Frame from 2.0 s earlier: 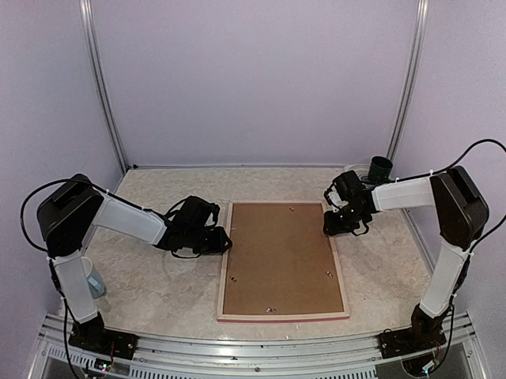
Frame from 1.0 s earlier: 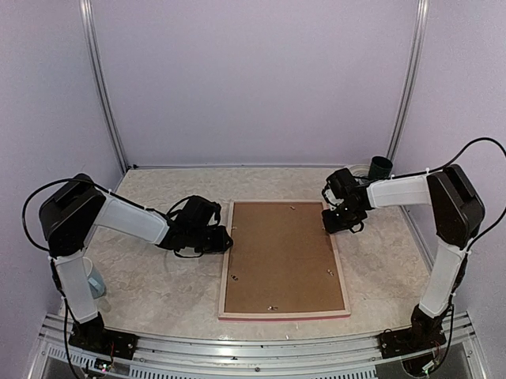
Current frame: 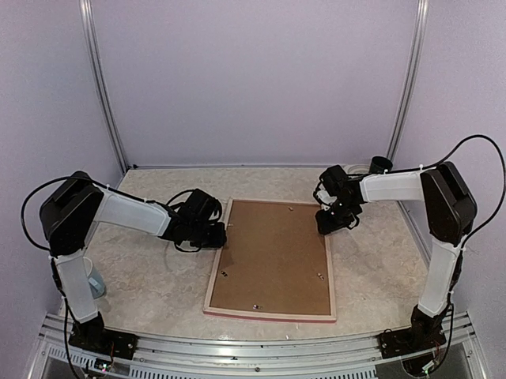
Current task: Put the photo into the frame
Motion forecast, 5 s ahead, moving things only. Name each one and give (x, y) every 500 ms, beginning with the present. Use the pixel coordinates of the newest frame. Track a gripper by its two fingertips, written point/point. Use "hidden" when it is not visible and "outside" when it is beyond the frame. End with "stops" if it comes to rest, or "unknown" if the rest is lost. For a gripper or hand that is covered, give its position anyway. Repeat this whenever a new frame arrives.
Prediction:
robot's left gripper: (219, 240)/(224, 240) (217, 238)/(221, 238) (216, 237)/(221, 238) (217, 237)/(222, 237) (214, 233)/(224, 233) (204, 244)/(219, 243) (198, 268)/(215, 268) (205, 270)/(222, 270) (207, 270)/(221, 270) stops
robot's right gripper: (319, 231)/(331, 227) (317, 234)/(327, 229) (320, 233)/(327, 228) (319, 232)/(329, 227) (311, 232)/(327, 225) (318, 244)/(337, 240) (317, 253)/(331, 251) (317, 255)/(328, 254) stops

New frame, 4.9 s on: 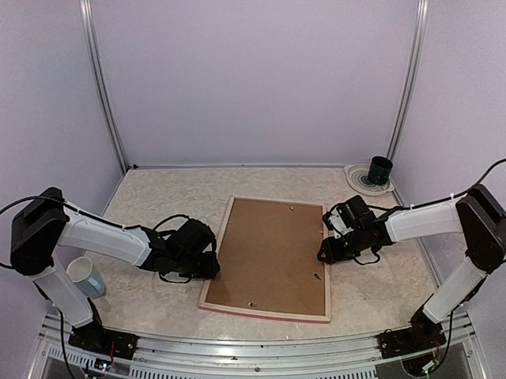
wooden picture frame with brown backing: (271, 254) (271, 254) (270, 255) (268, 254) (267, 253) (267, 252) (267, 251) (268, 250) (266, 251) (263, 259) (263, 266)
robot's left gripper: (210, 270)/(219, 269) (211, 269)/(218, 269) (209, 271)/(217, 272) (206, 272)/(216, 273) (205, 273)/(214, 274) (205, 272)/(213, 272) (206, 270)/(211, 269) (207, 269)/(212, 268) (207, 268)/(212, 267) (197, 266)/(204, 264) (192, 259)/(202, 257)
robot's right gripper: (318, 257)/(328, 255) (318, 256)/(329, 255) (318, 256)/(327, 254) (318, 253)/(324, 252) (318, 251)/(322, 250) (317, 250)/(322, 249) (318, 249)/(322, 248) (318, 248)/(323, 247) (318, 247)/(322, 247) (314, 250)/(318, 249) (315, 251)/(319, 250)

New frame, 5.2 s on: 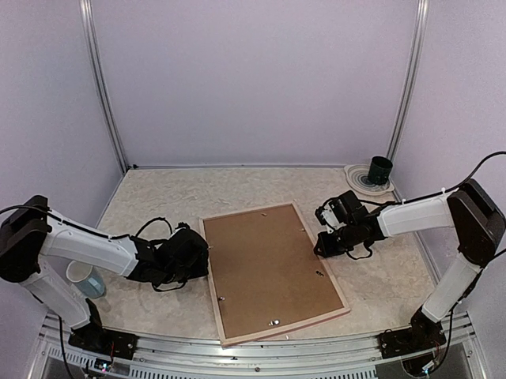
wooden picture frame with brown backing: (263, 266) (263, 266) (260, 264) (257, 263) (257, 263) (257, 263) (257, 263) (256, 263) (255, 264) (253, 264) (251, 260)
robot's left gripper: (195, 264)/(207, 262) (206, 268)/(215, 266) (199, 258)/(205, 257) (200, 254)/(205, 253) (200, 254)/(205, 253) (201, 254)/(205, 253) (201, 255)/(205, 254) (200, 255)/(205, 254) (198, 256)/(203, 255) stops
robot's right gripper: (315, 251)/(319, 251) (314, 251)/(318, 250) (308, 251)/(320, 249) (303, 262)/(315, 258) (304, 270)/(317, 263) (307, 276)/(322, 269) (306, 277)/(318, 271) (308, 275)/(318, 271) stops

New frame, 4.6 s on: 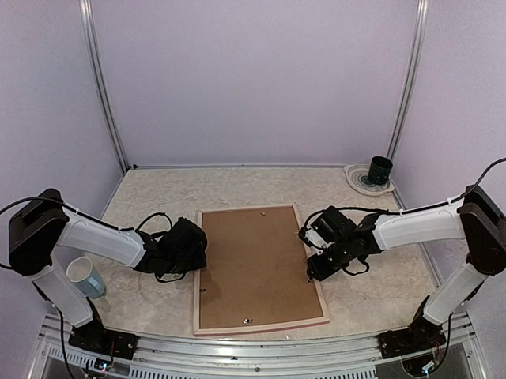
wooden picture frame with brown backing: (253, 265) (250, 258) (247, 252) stops
robot's left gripper: (196, 258)/(201, 256) (196, 258)/(200, 257) (192, 244)/(196, 243) (186, 221)/(207, 216) (225, 242)/(249, 254) (267, 278)/(280, 299) (275, 289)/(284, 310) (277, 293)/(282, 306) (280, 295)/(284, 305) stops
robot's right gripper: (308, 275)/(316, 270) (310, 273)/(315, 270) (302, 255)/(307, 253) (297, 254)/(306, 250) (292, 250)/(308, 243) (294, 249)/(310, 242) (297, 249)/(313, 242) (298, 250)/(313, 244) (299, 251)/(314, 245) (302, 255)/(316, 248) (303, 256)/(316, 249)

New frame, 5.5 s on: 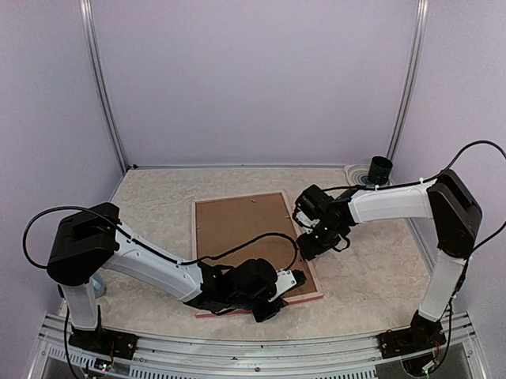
wooden picture frame with brown backing: (247, 248) (247, 248) (247, 248) (247, 248) (249, 247) (252, 246) (256, 242) (255, 246) stops
robot's left gripper: (281, 295)/(286, 304) (274, 287)/(284, 307) (242, 240)/(270, 259) (177, 249)/(206, 247) (182, 254)/(208, 247) (197, 246)/(223, 240) (206, 228)/(231, 223) (201, 215)/(225, 209) (170, 227)/(195, 214) (167, 273)/(188, 255) (176, 280)/(199, 263)
robot's right gripper: (303, 255)/(317, 247) (301, 235)/(319, 229) (310, 244)/(331, 239) (301, 240)/(323, 236) (291, 242)/(312, 240) (290, 249)/(310, 248) (287, 266)/(308, 261) (289, 275)/(311, 267) (316, 224)/(340, 226) (321, 205)/(341, 211) (312, 207)/(330, 213)

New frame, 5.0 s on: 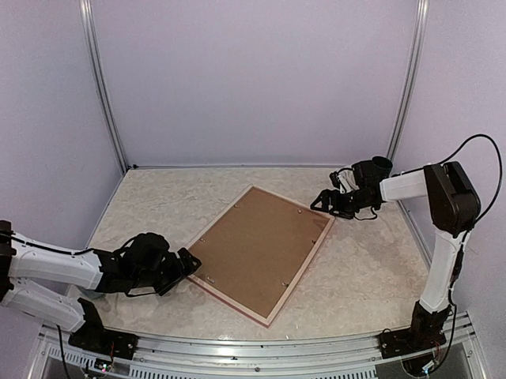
robot's left gripper: (178, 279)/(200, 262) (181, 263)/(204, 246) (178, 241)/(202, 228) (192, 222)/(216, 213) (185, 234)/(210, 226) (182, 238)/(207, 235) (182, 238)/(203, 236) (182, 234)/(202, 231) (183, 234)/(202, 232) stops
robot's right gripper: (312, 207)/(330, 213) (317, 219)/(336, 223) (316, 243)/(336, 244) (316, 268)/(338, 267) (319, 244)/(342, 245) (319, 243)/(343, 243) (321, 248)/(341, 248) (326, 234)/(337, 236) (325, 232)/(330, 233) stops

